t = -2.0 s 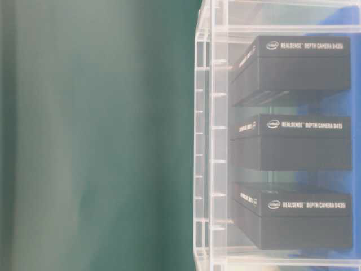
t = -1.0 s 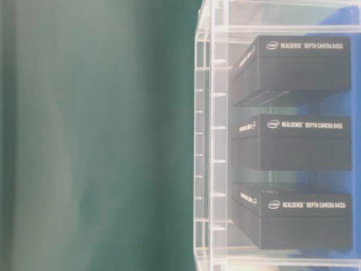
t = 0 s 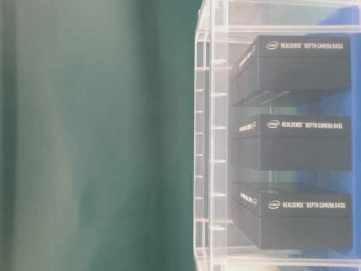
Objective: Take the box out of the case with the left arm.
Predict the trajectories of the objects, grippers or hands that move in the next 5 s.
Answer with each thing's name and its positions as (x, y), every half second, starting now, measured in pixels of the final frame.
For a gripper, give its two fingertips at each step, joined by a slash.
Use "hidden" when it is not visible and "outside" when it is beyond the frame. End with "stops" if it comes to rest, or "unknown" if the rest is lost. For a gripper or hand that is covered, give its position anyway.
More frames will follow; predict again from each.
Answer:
robot's left gripper: outside outside outside outside outside outside outside outside outside outside (128, 270)/(117, 204)

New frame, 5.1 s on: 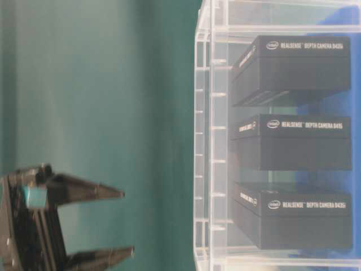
robot's left gripper: (130, 249)/(119, 184) (146, 181)/(134, 116) (152, 173)/(140, 107) (152, 173)/(140, 107) (155, 172)/(144, 106) (176, 174)/(169, 107) (215, 170)/(209, 104) (238, 177)/(234, 111) (260, 174)/(255, 108) (267, 172)/(263, 113) (267, 162)/(263, 122)

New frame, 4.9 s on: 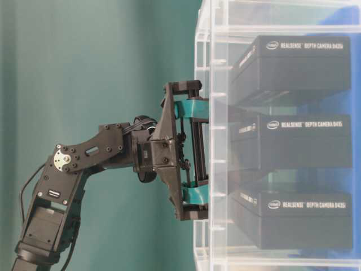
black RealSense D415 box: (292, 142) (283, 143) (235, 142) (175, 139) (162, 139) (149, 139) (140, 139) (139, 139) (131, 136) (111, 128) (87, 125)
robot's left gripper: (267, 162)/(263, 122) (265, 161)/(262, 121) (200, 164)/(199, 123) (140, 162)/(137, 121) (132, 162)/(128, 121) (132, 162)/(129, 122) (132, 162)/(128, 122) (132, 162)/(129, 121) (120, 161)/(115, 118) (110, 158)/(103, 104) (90, 174)/(81, 101)

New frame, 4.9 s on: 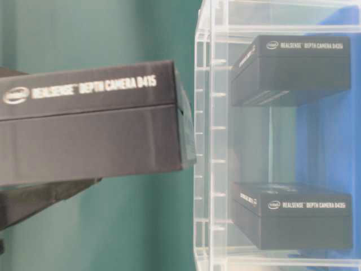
black RealSense D415 box: (89, 124) (74, 131) (77, 131) (186, 157) (296, 184) (340, 192) (341, 188) (341, 184) stops
robot's left gripper: (92, 170)/(84, 100) (81, 184)/(72, 104) (89, 185)/(80, 106) (208, 205)/(205, 127) outside outside outside (318, 239)/(304, 114) (171, 207)/(156, 93) (161, 209)/(146, 95) outside/(123, 218)

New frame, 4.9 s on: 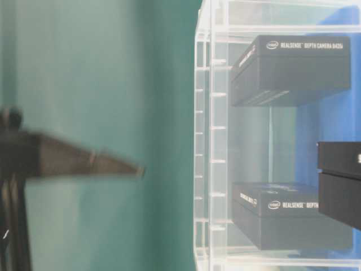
robot's left gripper: outside/(130, 182) outside outside outside outside outside outside outside/(142, 268) (154, 247)/(151, 184) (154, 238)/(150, 174) (158, 241)/(156, 178)

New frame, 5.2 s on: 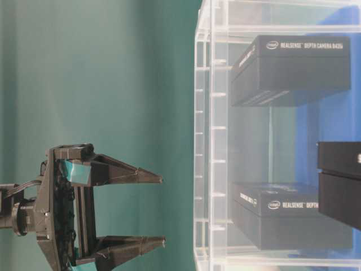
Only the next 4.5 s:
black RealSense D435i box: (292, 215) (292, 215) (292, 215) (292, 215) (292, 215) (292, 215) (292, 216) (292, 217) (292, 217) (281, 216)
robot's left gripper: (159, 242)/(156, 178) (159, 238)/(156, 174) (164, 235)/(161, 171) (173, 236)/(171, 173) (216, 241)/(214, 178) (253, 244)/(249, 181) (258, 239)/(254, 178) (258, 228)/(255, 189) (258, 228)/(255, 189) (252, 232)/(250, 192)

